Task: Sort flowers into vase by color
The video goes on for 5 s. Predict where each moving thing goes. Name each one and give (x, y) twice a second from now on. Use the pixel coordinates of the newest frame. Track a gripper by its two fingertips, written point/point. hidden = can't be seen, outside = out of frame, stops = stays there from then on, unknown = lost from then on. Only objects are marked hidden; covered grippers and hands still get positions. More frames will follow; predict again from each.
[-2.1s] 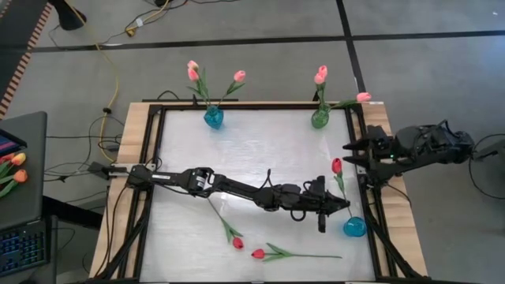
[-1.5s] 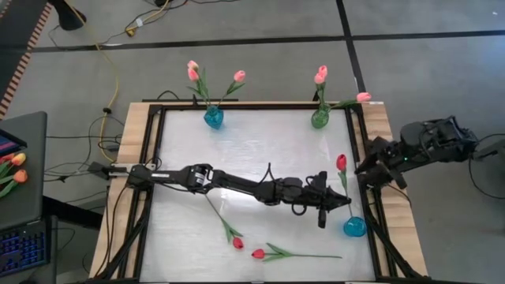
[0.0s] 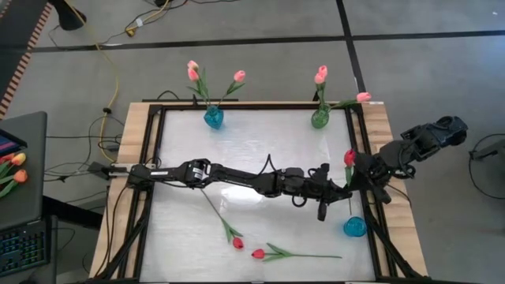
red tulip: (350, 177) (358, 183) (367, 189) (376, 194) (374, 199) (372, 204) (369, 209) (360, 214) (357, 216) stops
robot's left gripper: (352, 195)/(352, 195) (351, 192)/(351, 199) (326, 189)/(326, 199) (320, 190)/(320, 198) (323, 187)/(323, 194) (323, 187)/(323, 195) (323, 187)/(323, 195) (323, 188)/(323, 195) (319, 191)/(319, 199) (269, 200)/(268, 207) (234, 200)/(231, 207)
robot's right gripper: (346, 192)/(345, 190) (351, 193)/(350, 192) (361, 199)/(360, 198) (367, 209)/(366, 208) (364, 207)/(364, 206) (362, 209)/(361, 208) (361, 214)/(360, 213) (363, 218)/(361, 213) (374, 225)/(370, 213) (376, 218)/(372, 209) (369, 207)/(365, 198)

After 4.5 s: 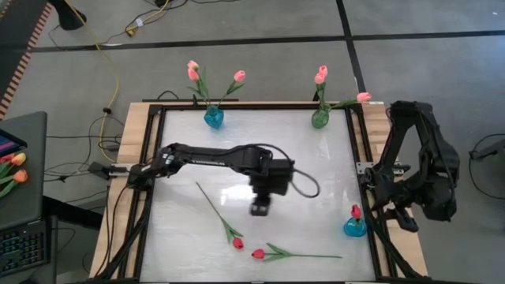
red tulip: (224, 220) (224, 220) (224, 220) (224, 220) (237, 211) (271, 189) (305, 166) (331, 148) (348, 157) (348, 155) (348, 152)
robot's left gripper: (269, 200)/(268, 207) (234, 200)/(231, 207) (219, 204)/(216, 211) (218, 208)/(214, 214) (216, 211)/(216, 211) (242, 208)/(242, 208) (290, 173)/(290, 173) (327, 164)/(327, 164) (340, 170)/(340, 170) (339, 175)/(339, 175) (339, 167)/(339, 167)
robot's right gripper: (376, 218)/(372, 209) (369, 207)/(365, 198) (356, 191)/(354, 182) (352, 186)/(352, 178) (352, 185)/(351, 177) (352, 185)/(351, 177) (349, 181)/(348, 171) (343, 168)/(342, 158) (340, 168)/(338, 157) (346, 170)/(343, 160) (342, 172)/(339, 161)

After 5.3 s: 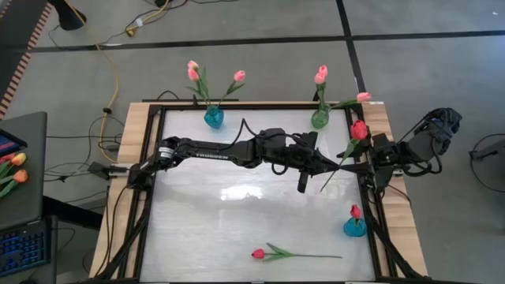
red tulip: (348, 151) (348, 148) (351, 148) (365, 149) (364, 163) (363, 173) (362, 175) (362, 174) (369, 169) (388, 172) (400, 182)
robot's left gripper: (339, 167)/(339, 167) (339, 164)/(339, 164) (339, 163)/(338, 166) (327, 171)/(327, 178) stops
robot's right gripper: (339, 168)/(337, 157) (338, 165)/(337, 159) (340, 160)/(340, 159) (357, 168)/(357, 167) (369, 179)/(368, 179) (361, 187)/(360, 186) (362, 185)/(361, 184) (350, 186)/(350, 185) (360, 183)/(359, 182) (363, 165)/(363, 163) (393, 207)/(392, 207)

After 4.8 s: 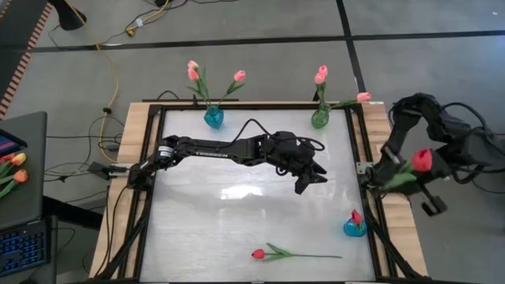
red tulip: (402, 175) (395, 193) (385, 201) (375, 203) (372, 206) (371, 208) (369, 209) stops
robot's left gripper: (326, 173)/(327, 180) (326, 173)/(326, 181) (326, 174)/(326, 180) (325, 174)/(326, 180) (324, 174)/(326, 181) (324, 175)/(325, 181) (324, 175)/(325, 182) (321, 176)/(322, 183) (319, 181)/(320, 188) (310, 208)/(309, 217) (304, 236)/(304, 246)
robot's right gripper: (379, 191)/(379, 191) (397, 214)/(396, 213) (378, 209)/(377, 208) (370, 207)/(369, 206) (369, 209)/(369, 209) (365, 212)/(365, 211) (367, 212)/(366, 210) (370, 216)/(367, 208) (380, 219)/(375, 212) (388, 225)/(383, 219) (386, 228)/(382, 222)

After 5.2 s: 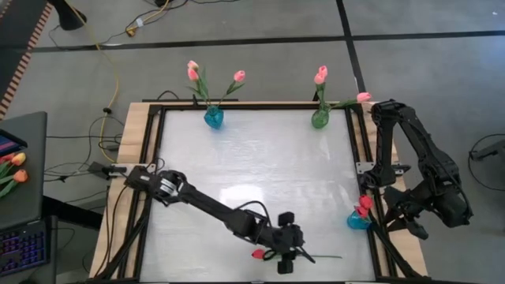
red tulip: (290, 254) (290, 254) (290, 254) (290, 252) (295, 244) (297, 221) (289, 201) (283, 190) (286, 182) (293, 174) (296, 170)
robot's left gripper: (306, 241)/(306, 251) (302, 244)/(303, 253) (298, 252)/(297, 261) (290, 249)/(290, 257) (298, 251)/(298, 252) (303, 220)/(303, 221) (296, 196)/(296, 196) (286, 193)/(286, 193) (292, 183)/(292, 183) (300, 173)/(300, 173) (305, 168)/(305, 168)
robot's right gripper: (386, 230)/(382, 223) (385, 231)/(381, 224) (389, 233)/(385, 225) (389, 232)/(385, 225) (390, 232)/(385, 225) (390, 228)/(385, 221) (382, 215)/(378, 208) (366, 198)/(363, 190) (348, 178)/(347, 169) (341, 176)/(341, 161) (323, 170)/(323, 156)

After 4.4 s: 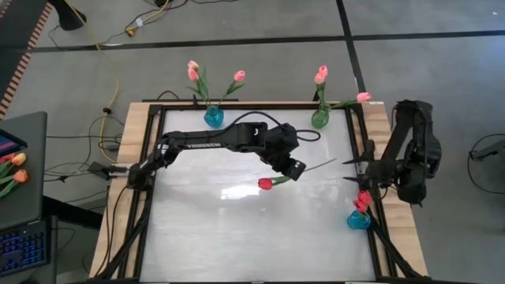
red tulip: (292, 175) (295, 171) (297, 170) (297, 170) (296, 171) (320, 155) (343, 139) (394, 147) (433, 162) (420, 166) (399, 149)
robot's left gripper: (297, 174)/(297, 174) (304, 168)/(304, 168) (305, 168)/(305, 168) (305, 169)/(305, 169) (303, 166)/(308, 170) (319, 144)/(326, 150) (311, 112)/(318, 121) (304, 125)/(312, 135) (301, 127)/(310, 137) (309, 134)/(317, 143) (348, 153)/(352, 167)
robot's right gripper: (343, 176)/(342, 162) (326, 172)/(326, 158) (319, 164)/(319, 153) (318, 161)/(319, 158) (319, 164)/(319, 163) (329, 164)/(329, 164) (357, 147)/(357, 147) (388, 164)/(388, 164) (405, 175)/(405, 175) (406, 179)/(406, 179) (389, 161)/(389, 161)

